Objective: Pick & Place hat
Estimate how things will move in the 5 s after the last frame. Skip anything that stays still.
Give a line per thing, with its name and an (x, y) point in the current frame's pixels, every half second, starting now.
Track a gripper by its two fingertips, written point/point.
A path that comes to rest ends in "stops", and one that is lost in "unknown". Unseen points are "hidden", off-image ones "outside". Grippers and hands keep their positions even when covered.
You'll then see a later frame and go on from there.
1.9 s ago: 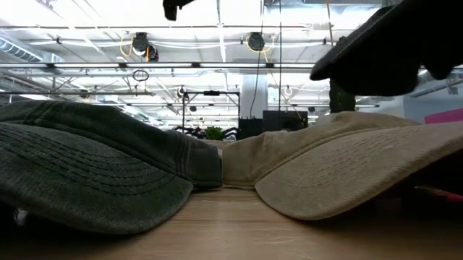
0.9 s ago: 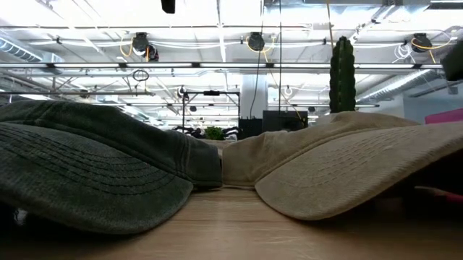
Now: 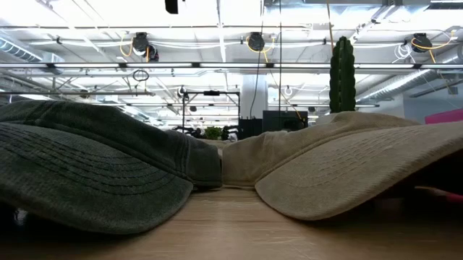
robot's right gripper: outside outside outside outside outside outside outside outside outside outside (439, 94)/(438, 94)

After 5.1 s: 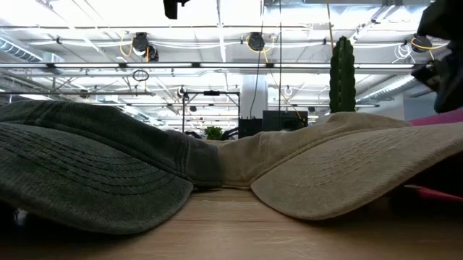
dark green baseball cap: (95, 166) (95, 166) (95, 166) (95, 166) (95, 166) (95, 166) (95, 166) (97, 168) (101, 167) (118, 115) (189, 45)
robot's left gripper: outside outside outside outside outside outside (138, 18)/outside (91, 82)/(35, 60) (64, 136)/(28, 140) (111, 96)/(111, 96) outside
robot's right gripper: (446, 105)/(445, 106) outside outside (438, 56)/(436, 57) (406, 38)/(405, 39) outside (321, 16)/(316, 25) (339, 37)/(332, 48) (369, 17)/(359, 30) (376, 8)/(365, 20) outside

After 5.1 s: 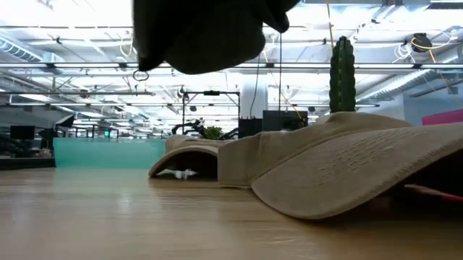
dark green baseball cap: (206, 30) (253, 32) (269, 38) (269, 44) (263, 43) (258, 39) (278, 35) (337, 34) hidden hidden hidden
robot's left gripper: outside (245, 1)/(245, 0) (246, 17)/(246, 16) (248, 24)/(248, 24) (242, 22)/(242, 21) (246, 8)/(246, 7) (249, 1)/outside outside outside outside outside
robot's right gripper: outside outside outside (262, 17)/(253, 28) (262, 19)/(256, 28) (267, 17)/(263, 21) (270, 16)/(270, 17) (336, 2)/(336, 3) outside outside outside

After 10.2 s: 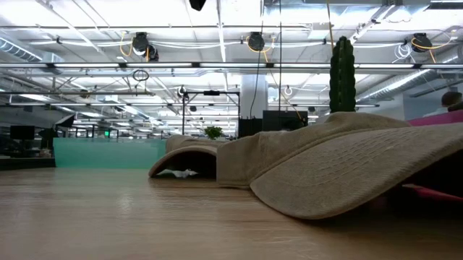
robot's left gripper: outside outside outside outside outside outside (230, 79)/(232, 75) (215, 106)/(217, 103) (214, 137)/(220, 134) (207, 145)/(210, 143) (208, 144)/(209, 144)
robot's right gripper: outside outside outside outside outside (296, 48)/(295, 49) (292, 73)/(291, 74) (293, 98)/(293, 98) stops

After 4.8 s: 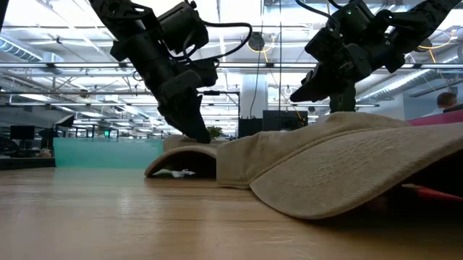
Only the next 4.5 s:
tan baseball cap: (195, 156) (195, 157) (199, 103) (153, 83) (134, 100) (125, 122) (113, 142) (108, 149) (108, 151) (107, 153)
robot's left gripper: (208, 144)/(209, 143) (209, 143)/(209, 143) (204, 82)/(204, 82) (157, 63)/(157, 64) (139, 83)/(139, 83) (135, 108)/(135, 108) (128, 129)/(128, 129) (125, 132)/(124, 134) (136, 129)/(135, 132) (152, 102)/(153, 102)

